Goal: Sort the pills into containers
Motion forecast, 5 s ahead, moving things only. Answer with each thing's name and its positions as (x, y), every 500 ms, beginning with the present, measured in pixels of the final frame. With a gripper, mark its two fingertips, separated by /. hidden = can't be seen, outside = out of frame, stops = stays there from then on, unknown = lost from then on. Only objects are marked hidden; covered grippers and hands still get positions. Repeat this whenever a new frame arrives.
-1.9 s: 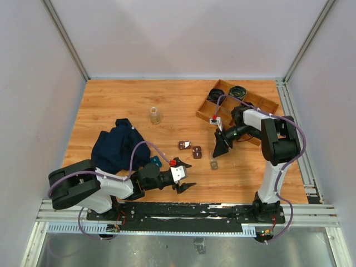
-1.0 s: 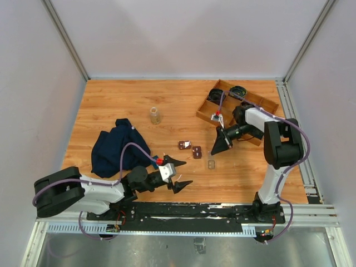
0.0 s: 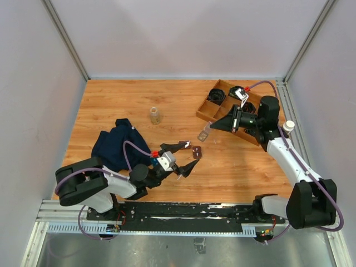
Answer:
grey pill box with clear lid: (205, 133) (204, 130) (204, 129) (204, 129) (204, 129) (204, 129) (200, 133) (200, 137) (200, 139) stops
robot's left gripper: (187, 143)/(199, 158) (194, 134)/(205, 146) (197, 130)/(208, 141) (197, 129)/(207, 138) (198, 128)/(206, 135) (199, 129)/(204, 134) (194, 135)/(199, 140) (196, 138)/(200, 145) (197, 138)/(201, 144) (198, 138)/(202, 144) (201, 138)/(205, 144)
robot's right gripper: (211, 125)/(211, 125) (211, 121)/(211, 121) (211, 121)/(211, 121) (211, 122)/(211, 122) (211, 122)/(211, 122) (211, 122)/(212, 122) (218, 121)/(219, 119) (210, 129)/(211, 126) (205, 135)/(206, 131) (205, 137)/(205, 133) (202, 140)/(202, 136)

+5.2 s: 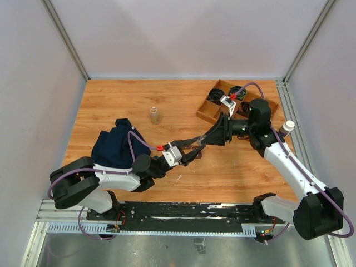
robot's left gripper: (201, 138)/(205, 144) (202, 139)/(206, 146) (201, 139)/(205, 146) (201, 139)/(204, 145) (199, 137)/(205, 147) (195, 134)/(205, 153) (184, 143)/(188, 155) (191, 147)/(192, 151) (194, 141)/(197, 144) stops

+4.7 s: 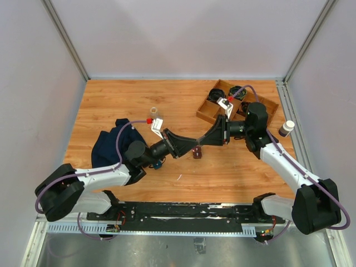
grey pill box with clear lid: (199, 142) (199, 146) (198, 154) (197, 159) (196, 160) (196, 160) (196, 161) (199, 164) (205, 167) stops
robot's left gripper: (197, 140)/(197, 141) (186, 145)/(190, 153) (182, 154)/(190, 169) (187, 154)/(196, 167) (191, 154)/(199, 164) (195, 156)/(200, 164) (197, 160)/(200, 165) (198, 163)/(201, 168) (204, 167)/(207, 172) (204, 168)/(206, 173) (201, 166)/(207, 176)
robot's right gripper: (199, 142)/(199, 140) (200, 145)/(200, 143) (197, 155)/(198, 155) (196, 159)/(197, 159) (195, 160)/(196, 161) (195, 160)/(196, 160) (195, 160)/(197, 160) (203, 151)/(206, 151) (216, 144)/(218, 137) (221, 163)/(220, 143) (223, 174)/(216, 154)

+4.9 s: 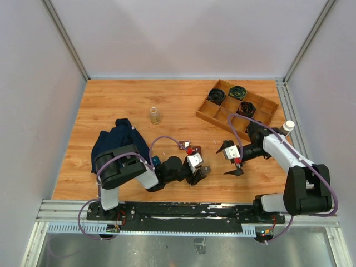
robot's left gripper: (202, 166)/(207, 176) (195, 162)/(200, 170) (192, 166)/(193, 167) (198, 168)/(198, 169) (200, 167)/(200, 167) (202, 165)/(202, 165) (204, 164)/(204, 164) (204, 166)/(204, 166) (204, 162)/(204, 163) (205, 166)/(205, 166) (203, 163)/(203, 163)
robot's right gripper: (224, 173)/(216, 153) (216, 182)/(209, 165) (210, 176)/(207, 163) (209, 174)/(206, 163) (208, 171)/(206, 165) stops

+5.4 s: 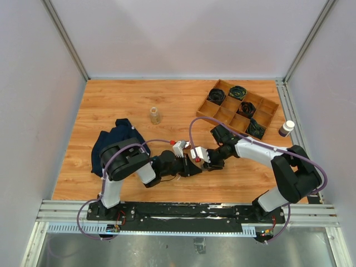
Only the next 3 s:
robot's left gripper: (201, 171)/(201, 171) (195, 166)/(197, 167) (175, 152)/(184, 160) (155, 122)/(171, 134) (156, 102)/(173, 117) (155, 104)/(171, 120) (154, 106)/(170, 122)
robot's right gripper: (208, 170)/(207, 164) (209, 172)/(206, 161) (213, 160)/(212, 145) (230, 133)/(240, 112) (240, 112)/(261, 91) (248, 102)/(273, 86) (248, 101)/(273, 85)

